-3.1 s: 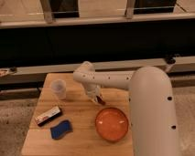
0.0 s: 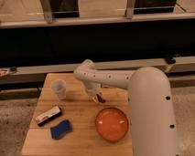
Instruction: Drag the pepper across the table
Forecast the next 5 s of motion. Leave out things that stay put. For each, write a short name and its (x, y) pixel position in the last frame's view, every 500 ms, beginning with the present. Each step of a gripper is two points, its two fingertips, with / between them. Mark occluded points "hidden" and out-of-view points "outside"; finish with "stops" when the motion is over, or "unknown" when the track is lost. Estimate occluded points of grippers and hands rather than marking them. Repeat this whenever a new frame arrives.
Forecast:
red pepper: (101, 99) (102, 98) (105, 96) (111, 93) (114, 91) (118, 91) (121, 91) (124, 90) (126, 90) (129, 89) hidden
robot's right gripper: (99, 109)/(98, 110) (100, 108)/(99, 109) (103, 106)/(102, 107) (109, 103)/(108, 104) (113, 101)/(111, 102) (117, 101)/(115, 102) (120, 100)/(119, 101) (122, 100)/(121, 101) (125, 100)/(124, 100) (128, 99)/(127, 100) (131, 99)/(130, 100)

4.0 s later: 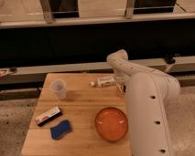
robot's right gripper: (125, 100)/(124, 100) (128, 99)/(127, 100) (131, 99)/(130, 100) (136, 99)/(134, 100) (139, 99)/(137, 100) (140, 99)/(139, 100) (142, 100)/(140, 100) (143, 100)/(141, 100) (146, 99)/(144, 99) (148, 99)/(146, 99) (150, 99)/(148, 99)

